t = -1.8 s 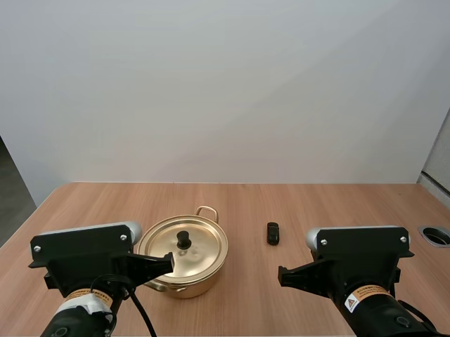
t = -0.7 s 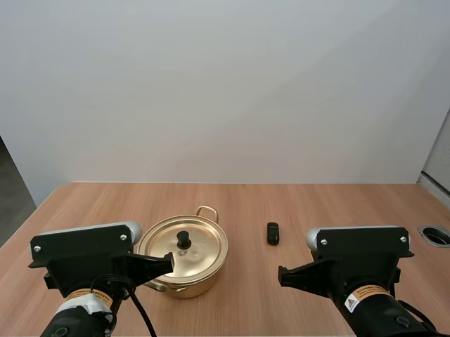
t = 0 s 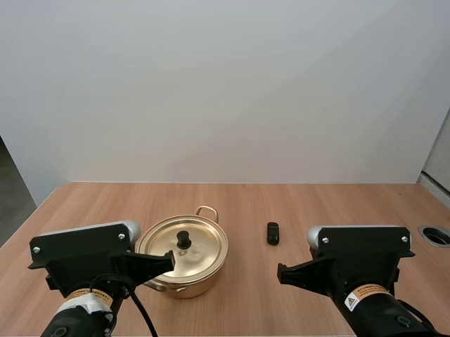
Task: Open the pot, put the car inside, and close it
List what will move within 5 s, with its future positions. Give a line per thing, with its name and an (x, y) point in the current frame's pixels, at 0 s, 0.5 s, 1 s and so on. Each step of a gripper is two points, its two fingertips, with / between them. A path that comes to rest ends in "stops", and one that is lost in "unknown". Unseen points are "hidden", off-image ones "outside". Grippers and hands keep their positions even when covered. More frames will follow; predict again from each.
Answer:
gold pot lid with black knob: (183, 249) (183, 249) (183, 249) (183, 249) (183, 249) (183, 249) (183, 249) (183, 249) (181, 244) (199, 161) (172, 103)
robot's left gripper: (131, 240)/(131, 240) (100, 166)/(100, 166) (100, 156)/(100, 156) (147, 166)/(147, 166) (163, 188)/(188, 197) (170, 212)/(194, 220) (169, 223)/(191, 230) (174, 230)/(195, 238) (177, 234)/(188, 239) (190, 151)/(203, 155) (139, 50)/(160, 56)
robot's right gripper: (318, 248)/(318, 248) (327, 213)/(327, 213) (370, 176)/(370, 176) (336, 213)/(336, 213) (334, 213)/(334, 213) (334, 213)/(334, 213) (333, 213)/(333, 213) (337, 213)/(337, 213) (336, 215)/(336, 215) (319, 211)/(319, 211) (290, 183)/(306, 177)

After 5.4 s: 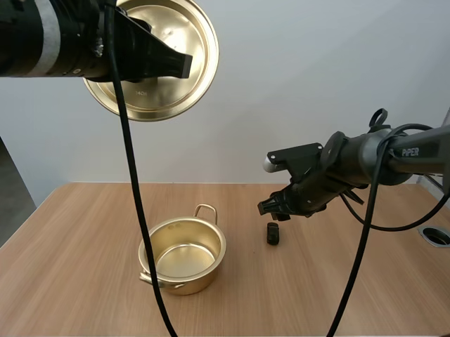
gold pot lid with black knob: (150, 57) (151, 58) (153, 60) (152, 62) (153, 61) (149, 62) (144, 64) (146, 66) (146, 87) (162, 167) (167, 194)
black toy car: (273, 234) (273, 234) (273, 234) (272, 233) (270, 217) (217, 215) (152, 216) (185, 227) (199, 257) (199, 257) hidden
robot's left gripper: (134, 49)/(155, 55) (136, 52)/(157, 58) (137, 52)/(158, 58) (139, 56)/(160, 62) (138, 54)/(159, 59) (134, 54)/(155, 59) (130, 58)/(151, 62) (130, 60)/(151, 64) (132, 79)/(152, 83) (152, 160)/(167, 163) (163, 217)/(175, 220)
robot's right gripper: (275, 215)/(299, 209) (266, 219)/(290, 216) (265, 236)/(288, 232) (262, 240)/(282, 235) (267, 228)/(280, 224) (233, 193)/(245, 188) (155, 227)/(167, 220) (187, 238)/(197, 229) (191, 242)/(197, 236) (258, 187)/(258, 187) (291, 168)/(291, 168)

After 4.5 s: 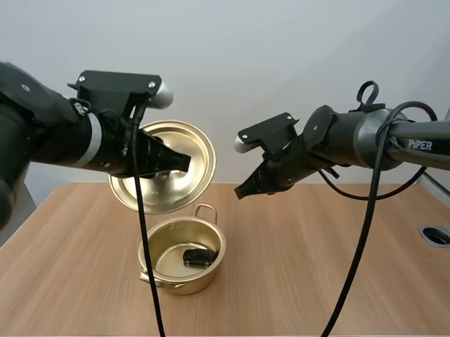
gold pot lid with black knob: (162, 167) (167, 194) (172, 221) (176, 243) (179, 245) stops
robot's left gripper: (152, 160)/(167, 163) (163, 217)/(175, 220) (175, 232)/(185, 236) (173, 236)/(183, 241) (174, 234)/(191, 243) (169, 180)/(196, 193) (133, 155)/(171, 160) (117, 210)/(158, 215) (120, 235)/(159, 236) (116, 234)/(155, 233) (136, 236)/(137, 236)
robot's right gripper: (258, 187)/(258, 187) (291, 168)/(291, 168) (291, 163)/(291, 163) (291, 164)/(291, 164) (291, 164)/(291, 164) (291, 165)/(291, 165) (313, 172)/(313, 172) (321, 196)/(321, 196) (324, 254)/(324, 254) (331, 248)/(331, 248) (331, 248)/(331, 248)

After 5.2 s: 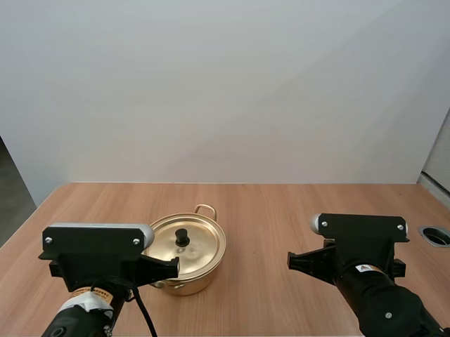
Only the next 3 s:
robot's right gripper: (331, 248)/(331, 248) (309, 240)/(309, 240) (326, 220)/(326, 220) (317, 239)/(317, 239) (322, 247)/(322, 247) (322, 247)/(322, 247) (327, 243)/(327, 243)

